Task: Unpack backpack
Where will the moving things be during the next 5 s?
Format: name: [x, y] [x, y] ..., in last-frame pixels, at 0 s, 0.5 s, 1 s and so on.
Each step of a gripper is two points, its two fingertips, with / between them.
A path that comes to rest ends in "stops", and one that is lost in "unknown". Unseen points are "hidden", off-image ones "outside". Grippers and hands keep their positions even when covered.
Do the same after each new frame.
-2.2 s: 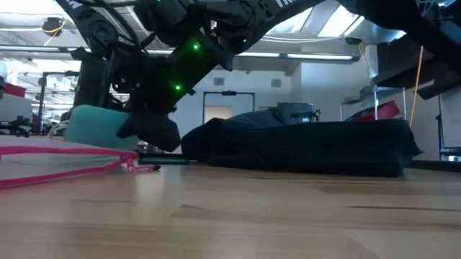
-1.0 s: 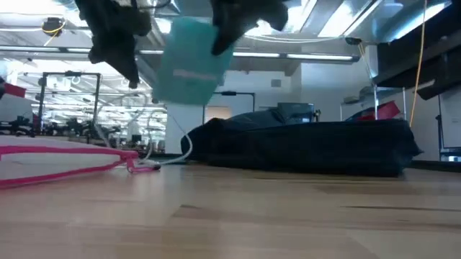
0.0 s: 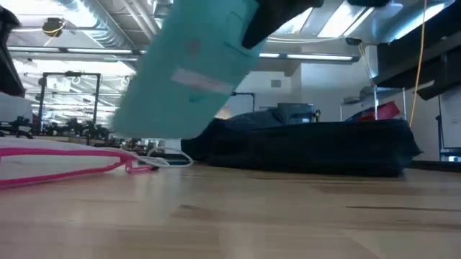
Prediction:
teal calculator: [193, 66] [140, 92] [103, 89] [79, 105] [54, 102] [58, 109] [62, 115] [67, 121] [77, 128] [86, 134] [100, 161]
white mesh pouch with pink trim: [61, 160] [61, 160] [61, 160] [61, 161] [61, 161] [60, 159] [59, 156] [57, 153] [57, 149] [56, 145] [56, 154]
right gripper: [245, 47]/[241, 18] [205, 88]/[208, 48] [179, 89]/[188, 45] [153, 110]/[166, 61] [109, 124]/[128, 70] [114, 128]/[131, 76] [119, 131]/[133, 81] [124, 133]/[132, 86] [126, 135]/[120, 89] [129, 136]/[107, 92] [218, 146]/[185, 120]

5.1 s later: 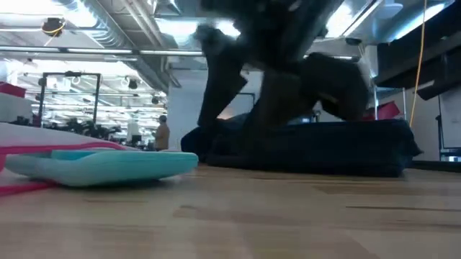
teal calculator: [102, 167] [105, 165] [112, 154] hidden hidden hidden hidden hidden [42, 160] hidden hidden
white mesh pouch with pink trim: [56, 155] [59, 157] [81, 152] [107, 156] [119, 176] [119, 176] [119, 176] [119, 176] [76, 147] [94, 183] [119, 189]
right gripper: [236, 147]/[201, 126] [223, 175]/[211, 152] [183, 167]/[165, 138] [211, 141]/[172, 116] [239, 109]/[201, 100] [259, 164]/[243, 147] [248, 161]/[239, 148] [234, 160]/[229, 150] [94, 196]/[85, 176] [187, 201]/[181, 176] [237, 192]/[229, 174]

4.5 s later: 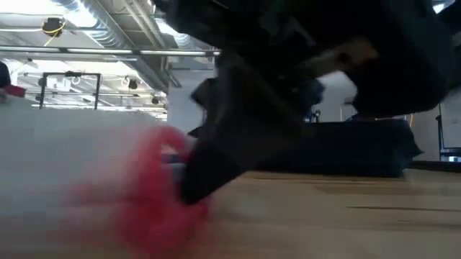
white mesh pouch with pink trim: [94, 183] [119, 189] [145, 194] [155, 196] stops
left gripper: outside outside outside [16, 126]/[20, 124] [10, 137]/[15, 134] [2, 147]/[8, 144] [0, 152]/[6, 149] [0, 157]/[6, 154] [7, 157]/[13, 154] [14, 157]/[20, 154] [2, 154]/[8, 151]
right gripper: [187, 201]/[181, 176] [237, 192]/[229, 174] [286, 183]/[276, 172] [309, 182]/[300, 174] [325, 186]/[315, 181] [334, 189]/[324, 183] [333, 189]/[323, 183] [331, 189]/[322, 183] [326, 187]/[317, 182] [321, 186]/[312, 181] [320, 186]/[311, 181]

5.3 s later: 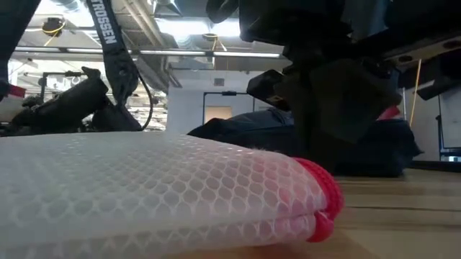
black pen: hidden hidden hidden hidden hidden hidden hidden hidden hidden [197, 54] [239, 21]
left gripper: [0, 153]/[6, 150] [23, 157]/[29, 154] [52, 151]/[60, 149] [64, 156]/[72, 154] [69, 161]/[73, 159] [87, 158]/[77, 155] [101, 162]/[83, 158] [103, 159]/[96, 157] [122, 138]/[125, 136] [135, 68]/[187, 65] [171, 30]/[189, 29]
right gripper: [320, 186]/[311, 181] [319, 186]/[310, 181] [318, 186]/[310, 181] [317, 186]/[308, 181] [315, 185]/[306, 180] [311, 184]/[303, 179] [310, 183]/[302, 178] [304, 174]/[297, 169] [278, 127]/[272, 122] [318, 74]/[285, 38] [316, 34]/[265, 4]

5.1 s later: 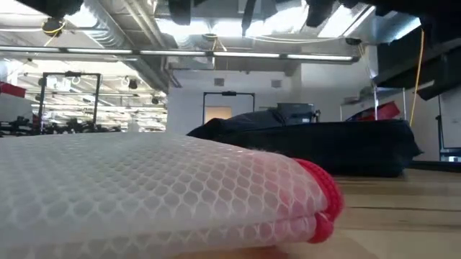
black pen: [249, 13] [252, 8] [256, 10] [259, 12] [259, 13] [258, 15] [260, 13] [302, 31] [377, 33] [420, 36] [436, 42]
left gripper: [180, 25]/[186, 24] [184, 23]/[192, 21] [190, 28]/[198, 26] [193, 31]/[200, 29] [193, 32]/[200, 31] [189, 32]/[196, 32] [183, 33]/[191, 32] [197, 66]/[202, 65] [196, 84]/[202, 82] [187, 106]/[205, 120] [176, 134]/[199, 145]
right gripper: [313, 27]/[259, 0] [315, 28]/[259, 0] [311, 27]/[262, 0] [309, 25]/[264, 0] [310, 25]/[263, 0] [309, 26]/[262, 0] [312, 21]/[264, 0] [337, 30]/[300, 5] [388, 44]/[376, 33] [426, 58]/[419, 48] [441, 70]/[433, 57]

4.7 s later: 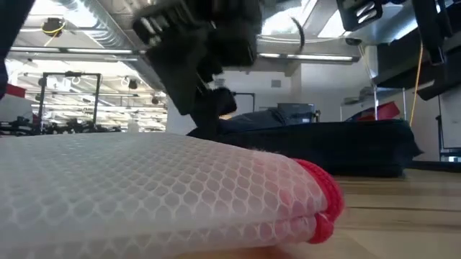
white mesh pouch with pink trim: [155, 196] [157, 197] [152, 192] [148, 187] [142, 191] [148, 185] [158, 171] [169, 156] [180, 140] stops
black pen: [434, 37] [437, 45] [436, 45] [435, 45] [437, 45] [442, 45] [396, 35] [338, 23] [279, 11] hidden hidden
left gripper: [183, 115]/[207, 138] [172, 147]/[194, 150] [152, 144]/[178, 147] [133, 140]/[162, 144] [92, 134]/[131, 138] [119, 116]/[134, 115] [142, 81]/[151, 79] [159, 43]/[169, 41] [176, 4]/[187, 3] [166, 6]/[179, 5] [156, 9]/[170, 6]
right gripper: [439, 63]/[432, 52] [442, 74]/[434, 61] [442, 74]/[433, 61] [441, 74]/[432, 61] [443, 74]/[434, 61] [447, 74]/[438, 61] [416, 58]/[395, 45] [377, 38]/[338, 24] [337, 18]/[282, 4] [323, 33]/[279, 23] [310, 47]/[275, 42]

